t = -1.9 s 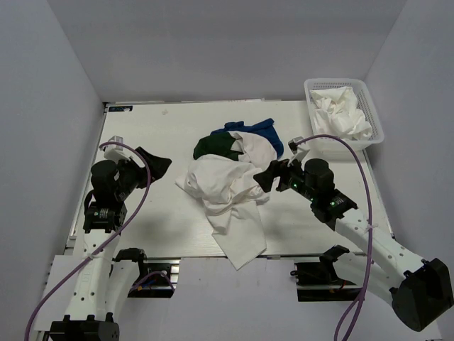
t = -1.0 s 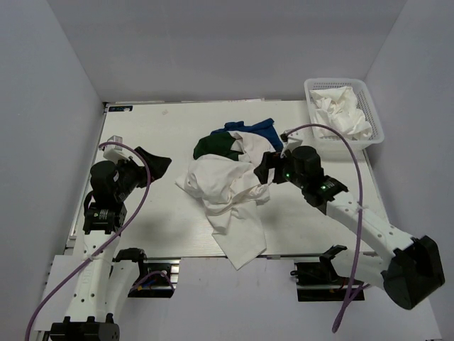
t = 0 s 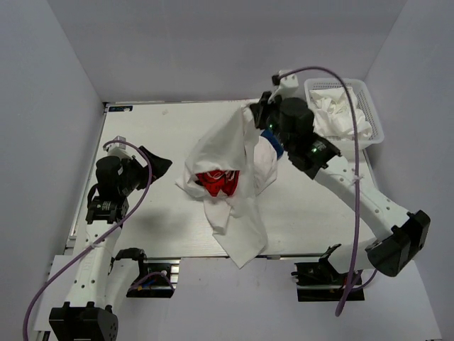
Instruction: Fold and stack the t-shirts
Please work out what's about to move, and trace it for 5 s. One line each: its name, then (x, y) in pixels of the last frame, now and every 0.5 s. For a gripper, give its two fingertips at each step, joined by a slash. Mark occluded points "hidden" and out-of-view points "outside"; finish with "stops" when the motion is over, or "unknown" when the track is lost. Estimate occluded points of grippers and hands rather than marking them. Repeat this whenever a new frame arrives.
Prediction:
white t-shirt with red print: (227, 181) (281, 108) (351, 90) (350, 110) (343, 119) (343, 119) (343, 117) (350, 106) (346, 114) stops
robot's right gripper: (253, 104)/(253, 104) (328, 11)/(328, 11) outside (374, 69)/(374, 69) (330, 110)/(350, 115) (326, 115)/(343, 118) (328, 129)/(328, 129) (369, 86)/(369, 86) (343, 111)/(343, 111) (315, 104)/(336, 105) (256, 156)/(275, 151)

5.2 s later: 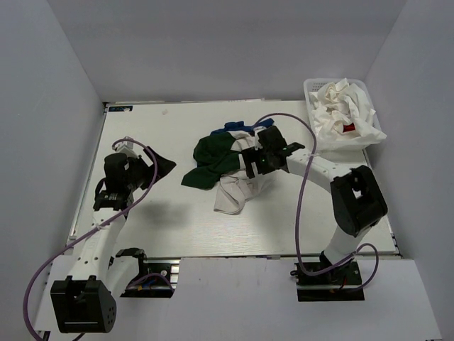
green and white t-shirt: (233, 167) (234, 162) (259, 137) (300, 117) (323, 116) (339, 116) (339, 119) (338, 119) (338, 118) (341, 118) (344, 116)
robot's left gripper: (159, 174)/(174, 163) (157, 179)/(172, 167) (155, 180)/(170, 168) (150, 181)/(166, 168) stops
robot's right gripper: (248, 173)/(266, 167) (258, 154)/(258, 154) (281, 69)/(281, 69) outside (405, 22)/(405, 22) (326, 113)/(336, 115) (328, 113)/(344, 117) (317, 127)/(332, 131) (323, 128)/(323, 128) (363, 91)/(363, 91) (367, 92)/(367, 92)

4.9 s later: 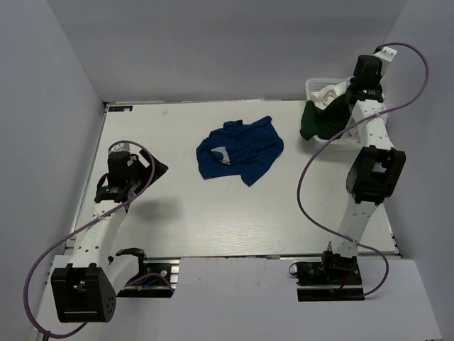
green and white t-shirt: (343, 117) (351, 109) (372, 84) (353, 109) (346, 116) stops
robot's left gripper: (150, 180)/(166, 167) (149, 180)/(166, 167) (152, 178)/(169, 165) (153, 179)/(169, 166) (155, 181)/(171, 169) (158, 177)/(174, 165) (159, 176)/(175, 165) (156, 177)/(172, 166) (154, 176)/(170, 164) (155, 169)/(172, 157) (189, 138)/(207, 133)
robot's right gripper: (367, 86)/(367, 86) (397, 73)/(397, 73) (433, 16)/(433, 16) (352, 98)/(352, 98) (333, 111)/(350, 118) (354, 143)/(378, 147) (369, 157)/(392, 163) (384, 152)/(384, 152) (371, 105)/(371, 105) (329, 128)/(332, 129) (289, 104)/(311, 105)

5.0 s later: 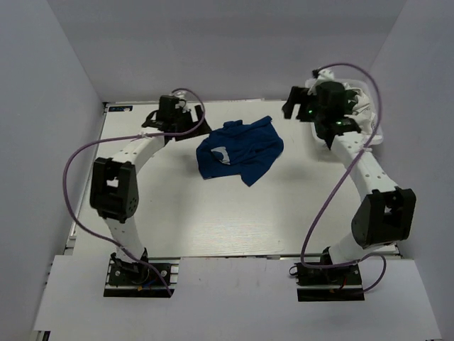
blue t-shirt: (240, 150) (240, 150) (238, 149) (236, 145) (232, 154) (234, 174) (234, 175) (235, 175) (233, 172) (228, 154) (231, 149)
robot's left gripper: (192, 135)/(210, 131) (204, 144)/(222, 144) (213, 138)/(215, 138) (207, 130)/(209, 130) (193, 131)/(194, 131) (185, 154)/(206, 150) (172, 209)/(193, 201) (187, 205)/(187, 205) (182, 187)/(182, 187) (151, 120)/(151, 120) (88, 96)/(88, 96)
robot's right gripper: (284, 108)/(305, 109) (269, 140)/(287, 142) (272, 140)/(272, 140) (280, 132)/(280, 132) (288, 134)/(288, 134) (276, 152)/(294, 154) (268, 184)/(287, 183) (257, 209)/(277, 205) (271, 203)/(271, 203) (305, 132)/(305, 132) (368, 85)/(368, 85)

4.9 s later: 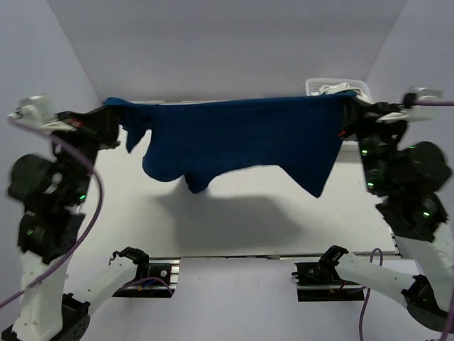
blue t-shirt: (238, 136) (210, 186) (214, 217) (219, 225) (220, 226) (221, 222) (222, 221) (222, 206) (220, 167) (216, 163) (216, 163)
robot's left gripper: (114, 99)/(114, 99) (31, 121)/(31, 121) (156, 104)/(156, 104) (159, 147)/(180, 141) (158, 190)/(179, 181) (152, 199)/(172, 190) (150, 198)/(171, 188) (158, 183)/(177, 174) (163, 138)/(180, 130) (154, 128)/(173, 120) (161, 201)/(180, 188)
robot's right gripper: (349, 94)/(349, 94) (382, 93)/(382, 93) (290, 117)/(290, 117) (267, 150)/(288, 151) (259, 173)/(279, 173) (251, 149)/(270, 151) (258, 144)/(277, 145) (259, 169)/(278, 170) (265, 137)/(283, 141) (271, 136)/(290, 138) (276, 167)/(295, 172)

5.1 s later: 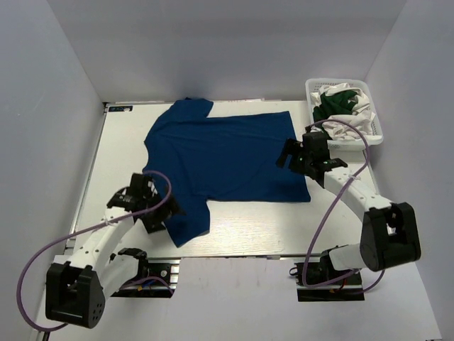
blue t-shirt: (216, 163) (216, 163) (217, 163) (218, 160) (220, 156) (221, 149) (220, 143) (220, 141) (220, 141) (219, 157) (219, 181)
robot's left gripper: (166, 227)/(184, 214) (176, 243)/(184, 237) (182, 235)/(182, 235) (187, 216)/(187, 216) (191, 186)/(191, 186) (186, 145)/(186, 145) (175, 131)/(175, 131) (163, 137)/(180, 125) (161, 169)/(178, 157) (156, 183)/(173, 170) (153, 211)/(170, 195)
robot's right gripper: (277, 162)/(297, 168) (282, 169)/(301, 176) (292, 183)/(312, 192) (296, 194)/(314, 203) (302, 192)/(302, 192) (298, 163)/(298, 163) (297, 142)/(297, 142) (286, 136)/(305, 142) (268, 147)/(287, 151) (270, 164)/(289, 169) (270, 194)/(290, 197)

